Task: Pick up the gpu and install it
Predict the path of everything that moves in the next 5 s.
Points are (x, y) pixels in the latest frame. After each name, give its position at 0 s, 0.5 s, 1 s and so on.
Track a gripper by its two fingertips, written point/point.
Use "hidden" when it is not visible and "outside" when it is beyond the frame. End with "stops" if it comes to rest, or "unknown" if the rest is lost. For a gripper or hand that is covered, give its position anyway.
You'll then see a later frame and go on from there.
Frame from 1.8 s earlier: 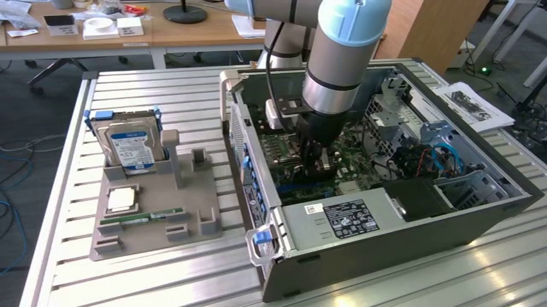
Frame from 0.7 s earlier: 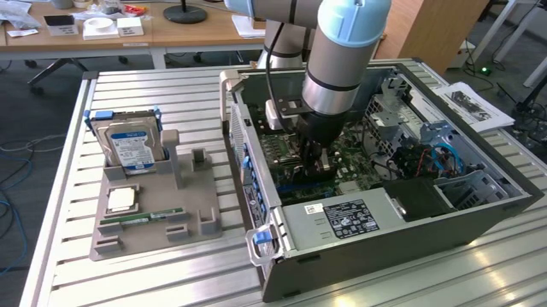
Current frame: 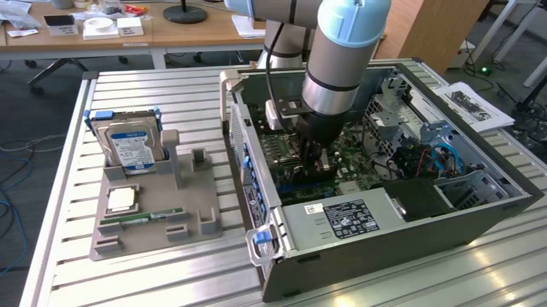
gripper: (302, 172)/(305, 179) (302, 172)/(305, 179) (302, 172)/(305, 179) (302, 172)/(305, 179) (302, 172)/(305, 179) (301, 168)/(306, 182) (303, 162)/(308, 177) (305, 154)/(310, 169) (307, 147)/(313, 162) (308, 141)/(314, 157) (308, 141)/(314, 156)

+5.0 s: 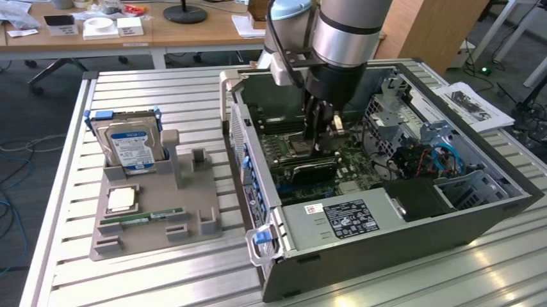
gripper: (308, 141)/(314, 156) (309, 137)/(315, 152) (309, 136)/(316, 152) (309, 136)/(316, 152) (309, 136)/(316, 152) (310, 139)/(314, 149) (312, 143)/(313, 145) (312, 144)/(312, 144) (312, 144)/(312, 144) (311, 147)/(312, 147) (310, 150)/(310, 151)

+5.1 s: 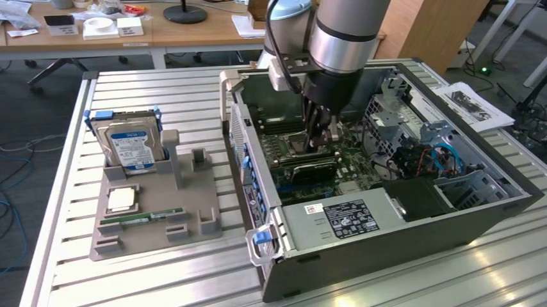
gripper: (309, 151)/(310, 151) (308, 154)/(308, 154) (306, 156)/(306, 156) (305, 158)/(306, 158) (305, 158)/(305, 158) (305, 157)/(305, 157) (304, 159)/(304, 159) (303, 161)/(303, 161) stops

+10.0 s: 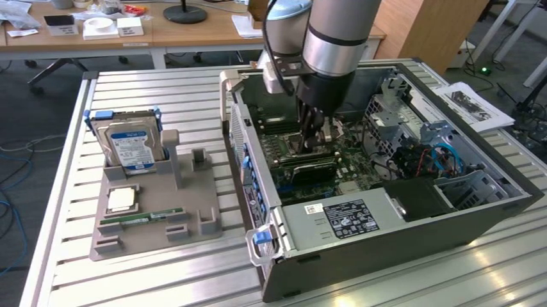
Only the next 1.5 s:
gripper: (304, 153)/(304, 153) (306, 146)/(306, 146) (308, 138)/(308, 139) (310, 132)/(310, 132)

